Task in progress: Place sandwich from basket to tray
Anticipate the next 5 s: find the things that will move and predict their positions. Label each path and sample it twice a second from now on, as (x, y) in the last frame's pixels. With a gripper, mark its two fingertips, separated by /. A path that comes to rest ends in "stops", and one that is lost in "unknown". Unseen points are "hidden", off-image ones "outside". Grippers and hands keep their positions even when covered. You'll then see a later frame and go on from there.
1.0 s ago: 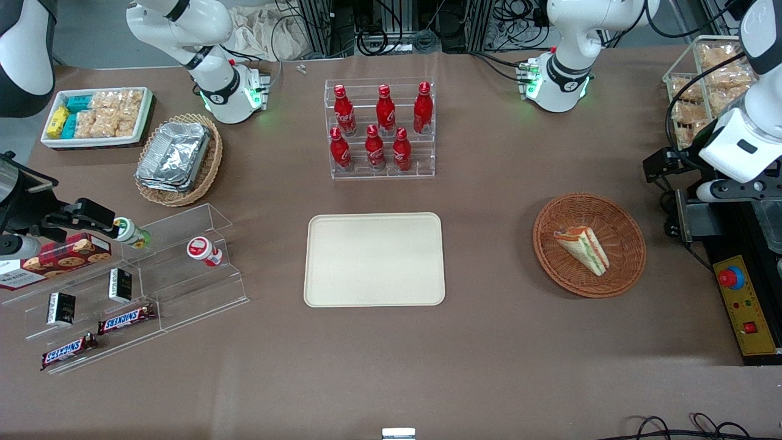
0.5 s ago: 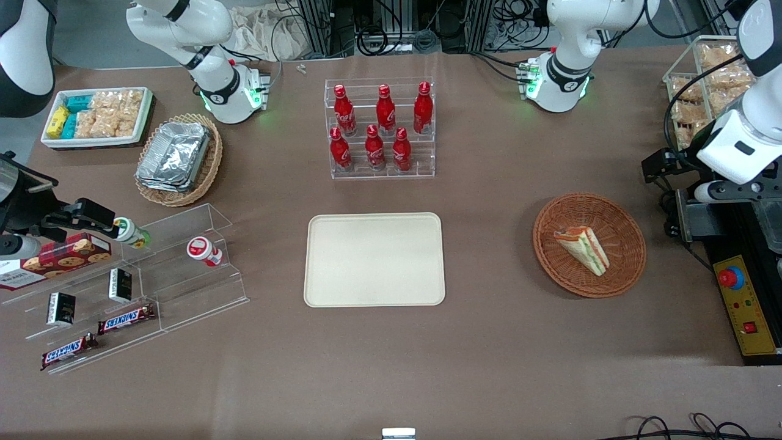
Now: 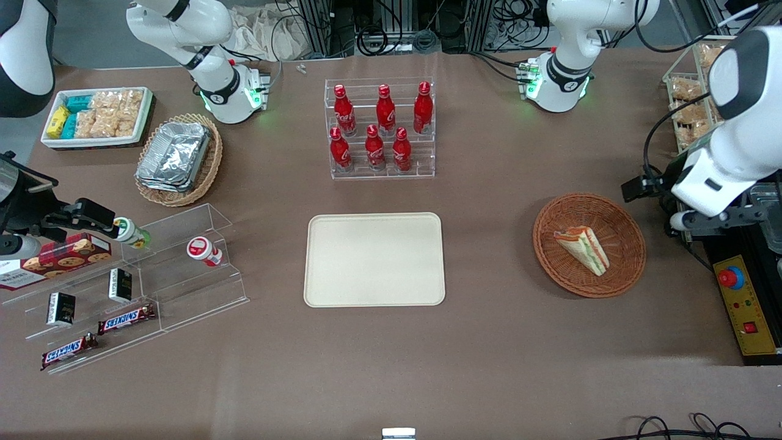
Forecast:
wrapped triangular sandwich: (584, 249) (584, 249) (584, 249) (584, 249) (585, 249) (596, 238) (608, 227) (613, 218) (545, 228) (476, 238) (437, 253)
right gripper: (629, 183)/(627, 200) (606, 219)/(600, 232) (601, 226)/(593, 239) (596, 234)/(587, 245) (592, 240)/(581, 251) (604, 229)/(593, 241) (617, 218)/(605, 230) (623, 209)/(611, 221) (554, 226)/(540, 233) (484, 243)/(470, 244) (444, 260)/(430, 260)

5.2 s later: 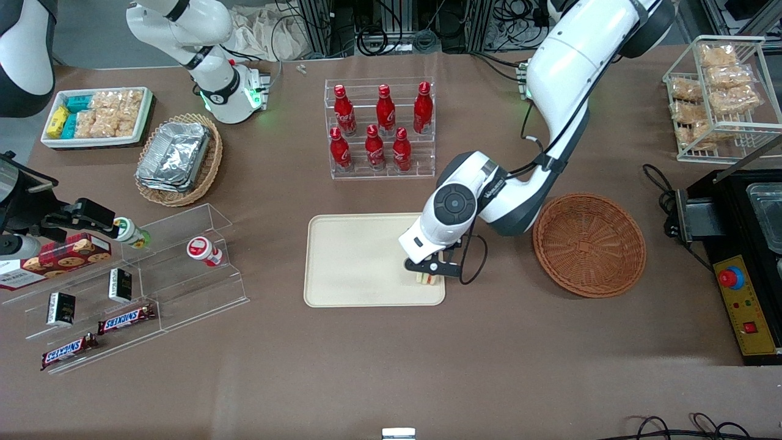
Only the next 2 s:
right gripper: (436, 265)/(422, 265) (432, 265)/(415, 265) (441, 261)/(419, 261) (527, 241)/(514, 249) (613, 220)/(609, 236)

